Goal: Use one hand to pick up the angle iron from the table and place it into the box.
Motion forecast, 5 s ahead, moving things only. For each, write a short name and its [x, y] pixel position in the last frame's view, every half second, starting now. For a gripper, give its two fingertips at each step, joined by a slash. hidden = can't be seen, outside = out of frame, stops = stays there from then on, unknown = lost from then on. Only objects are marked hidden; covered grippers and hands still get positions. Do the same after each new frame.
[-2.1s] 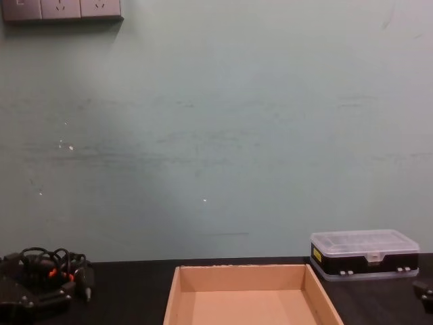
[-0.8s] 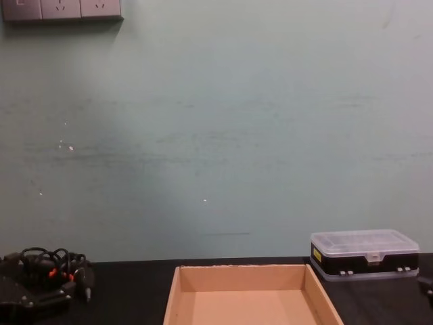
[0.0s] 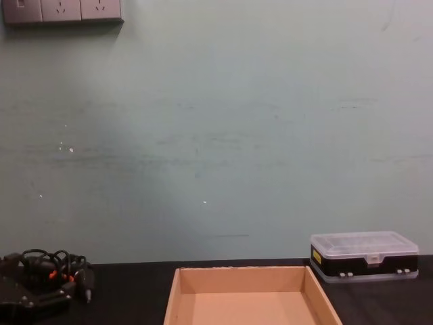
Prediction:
silver metal angle iron: hidden hidden hidden hidden hidden hidden hidden hidden [380, 282] [328, 281] [286, 283]
robot's right gripper: outside outside outside outside outside outside outside outside [377, 271]/[397, 253] [308, 255]/[327, 240] [271, 274]/[289, 260]

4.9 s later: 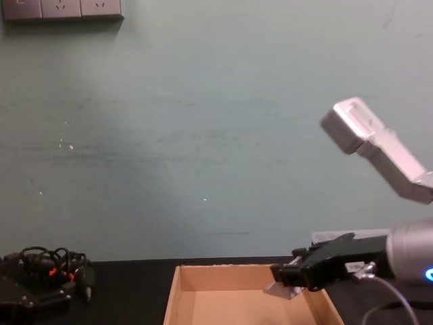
silver metal angle iron: [287, 281] [282, 291] [282, 299] [283, 305] [284, 312] stops
robot's right gripper: [276, 273]/[294, 259] [270, 282]/[288, 268] [270, 289]/[288, 275] [266, 291]/[293, 272] [261, 296]/[299, 268] [270, 292]/[308, 264] [315, 320]/[355, 283] outside outside outside outside

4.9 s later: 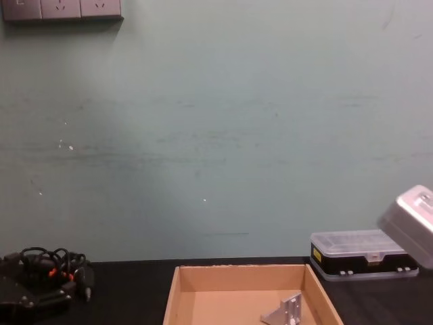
silver metal angle iron: hidden hidden hidden hidden [329, 324] [273, 278] [244, 283] [233, 291] [234, 302] [235, 311] [234, 312]
robot's right gripper: outside outside outside outside outside/[328, 322] [251, 271]/[270, 258] [217, 276]/[236, 264] [214, 296]/[232, 284] [215, 300]/[234, 289] [207, 306]/[241, 284] [204, 308]/[244, 282]

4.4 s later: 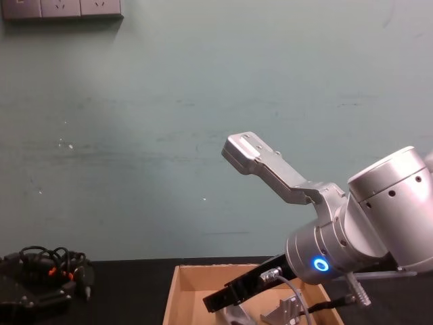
robot's right gripper: [209, 305]/[239, 285] [204, 308]/[244, 282] [212, 302]/[252, 275] outside/[271, 296] outside outside outside outside outside outside outside

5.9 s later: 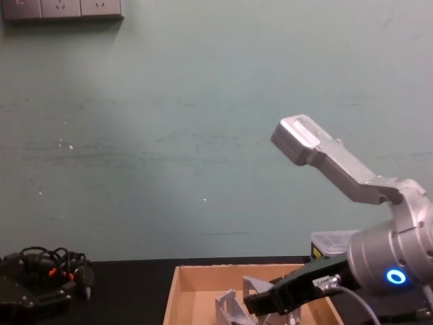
silver metal angle iron: [263, 301] [262, 304] [260, 306] [263, 310] [268, 314] [273, 318] stops
robot's right gripper: [250, 304]/[271, 289] [247, 311]/[268, 296] [247, 311]/[268, 296] [241, 315]/[272, 292] [237, 318]/[277, 289] [239, 304]/[280, 276] [257, 286]/[305, 256] [277, 291]/[330, 259] stops

